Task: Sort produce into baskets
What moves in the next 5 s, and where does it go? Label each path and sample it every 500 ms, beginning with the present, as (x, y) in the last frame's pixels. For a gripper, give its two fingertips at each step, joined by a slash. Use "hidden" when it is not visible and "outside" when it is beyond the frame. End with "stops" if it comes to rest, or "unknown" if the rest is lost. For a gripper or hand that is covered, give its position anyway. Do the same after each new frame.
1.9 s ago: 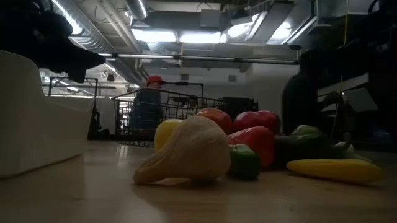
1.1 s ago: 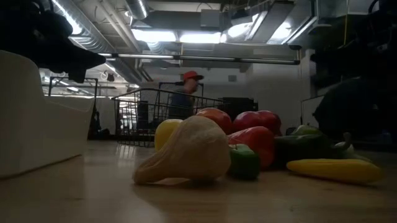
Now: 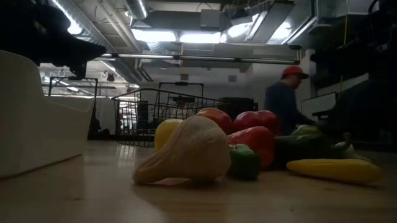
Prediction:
red bell pepper: (248, 148) (248, 148) (248, 148) (248, 148) (248, 148) (248, 148) (248, 148) (248, 148) (249, 148) (255, 148) (258, 148)
robot's left gripper: (105, 48)/(105, 48) (107, 33)/(105, 28) (111, 27)/(103, 8) outside outside (205, 26)/(192, 12) (204, 75)/(178, 74) (188, 99)/(158, 105) (192, 127)/(159, 136) (201, 130)/(172, 140) (200, 129)/(177, 137)

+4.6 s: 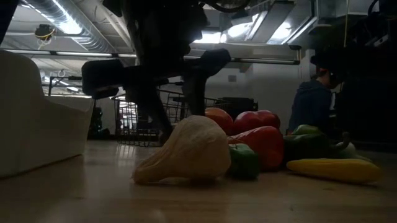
yellow lemon: hidden hidden (209, 112) (165, 94) (123, 87) (83, 99) (51, 108) hidden hidden hidden hidden
robot's left gripper: (200, 130)/(174, 139) (204, 126)/(181, 133) (208, 104)/(189, 110) (170, 88)/(150, 89) (110, 74)/(87, 71) (63, 73)/(34, 70) (51, 102)/(20, 103) (56, 109)/(30, 111) (66, 112)/(34, 115) (51, 90)/(12, 85) (125, 74)/(114, 62)

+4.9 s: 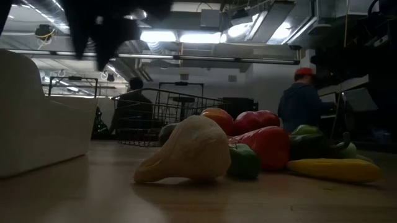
dark green avocado: (175, 137) (175, 137) (175, 137) (177, 137) (180, 137) (181, 137) (181, 137) (181, 137) (176, 132) (162, 110) (130, 82)
robot's left gripper: (102, 72)/(83, 61) (183, 80)/(190, 72) (173, 114)/(187, 112) (166, 133)/(180, 134) (169, 141)/(183, 143) (170, 139)/(183, 142) (171, 140)/(181, 142) (171, 140)/(179, 142) (163, 130)/(168, 132) (149, 106)/(152, 108) (111, 73)/(108, 69)

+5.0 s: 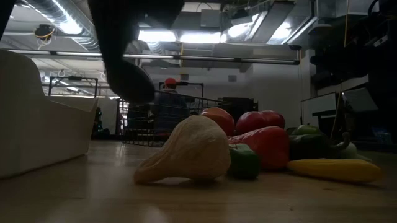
dark green avocado: (130, 82) (66, 55) (32, 87) hidden hidden hidden hidden hidden hidden hidden hidden
robot's left gripper: (111, 73)/(108, 69) (44, 40)/(29, 27) outside outside (5, 94)/outside (8, 99)/outside (23, 103)/outside (10, 94)/outside (23, 77)/outside (64, 60)/(51, 51) (76, 61)/(65, 52)
robot's right gripper: (312, 62)/(311, 63) (312, 62)/(311, 63) (312, 62)/(311, 63) (312, 62)/(311, 63) (312, 62)/(311, 62) (315, 58)/(310, 64) (317, 56)/(309, 65) (316, 40)/(307, 51) (296, 51)/(285, 63) (304, 97)/(280, 104) (317, 119)/(285, 123)

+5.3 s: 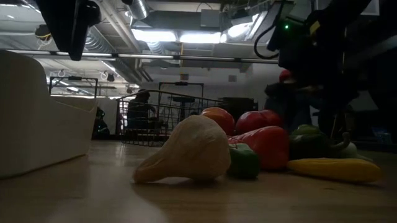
green cucumber: (307, 137) (306, 136) (306, 136) (283, 112) (254, 82) (225, 51) (200, 65) (188, 84) (181, 83) (174, 84) (169, 99)
robot's left gripper: (77, 61)/(66, 52) (80, 61)/(70, 52) (81, 61)/(71, 52) (84, 61)/(75, 51) (86, 61)/(79, 51) (95, 61)/(89, 53) (100, 61)/(95, 54) (101, 61)/(97, 54) (108, 60)/(105, 55) stops
robot's right gripper: (319, 124)/(286, 127) (338, 147)/(297, 148) (333, 157)/(302, 155) (332, 154)/(306, 153) (296, 103)/(276, 103) (233, 66)/(223, 59) (203, 71)/(200, 65) (198, 105)/(195, 99) (188, 87)/(186, 81) (179, 103)/(179, 98) (175, 110)/(176, 104)

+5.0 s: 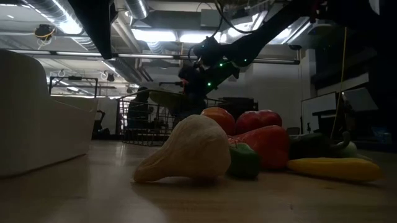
green cucumber: (169, 99) (169, 99) (170, 98) (171, 97) (172, 100) (170, 113) hidden hidden hidden hidden hidden
robot's left gripper: (109, 60)/(107, 55) (109, 60)/(107, 55) (109, 60)/(107, 55) (109, 60)/(108, 55) (111, 60)/(109, 55) (111, 59)/(110, 55) (111, 59)/(110, 55) (131, 58)/(134, 53) (186, 49)/(189, 38) (194, 49)/(209, 32) (194, 81)/(219, 67)
robot's right gripper: (175, 110)/(176, 104) (175, 111)/(176, 105) (175, 110)/(176, 104) (175, 110)/(180, 106) (177, 112)/(183, 108) (180, 112)/(187, 108) (188, 93)/(192, 90) (212, 59)/(211, 62) (250, 44)/(247, 51) (279, 65)/(275, 71) (278, 86)/(275, 91)

